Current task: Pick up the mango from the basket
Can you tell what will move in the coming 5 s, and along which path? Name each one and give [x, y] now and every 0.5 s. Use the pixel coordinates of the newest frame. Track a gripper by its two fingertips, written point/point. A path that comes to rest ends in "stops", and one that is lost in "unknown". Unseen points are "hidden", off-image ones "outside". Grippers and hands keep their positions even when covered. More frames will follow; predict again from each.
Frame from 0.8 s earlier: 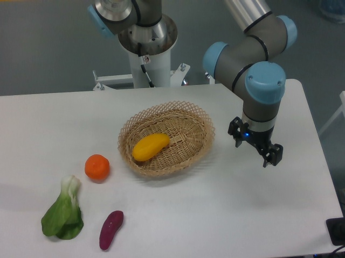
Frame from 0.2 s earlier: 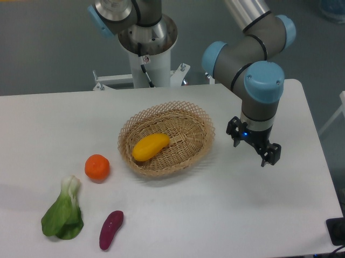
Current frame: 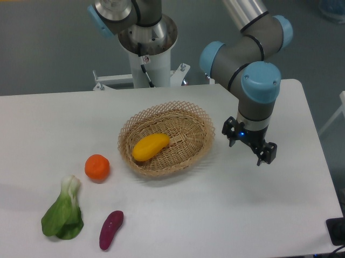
yellow mango: [150, 147] [150, 147] [150, 147] [150, 147] [150, 147] [151, 147] [151, 148] [173, 148] [195, 149] [219, 148] [246, 148]
gripper: [259, 163]/[233, 145] [238, 158]/[214, 141] [202, 153]/[181, 134] [163, 157]/[143, 137] [156, 156]/[136, 137] [152, 160]/[131, 142] [146, 157]/[140, 152] [153, 159]/[147, 154] [177, 162]/[169, 157] [216, 160]/[207, 155] [245, 159]/[235, 153]

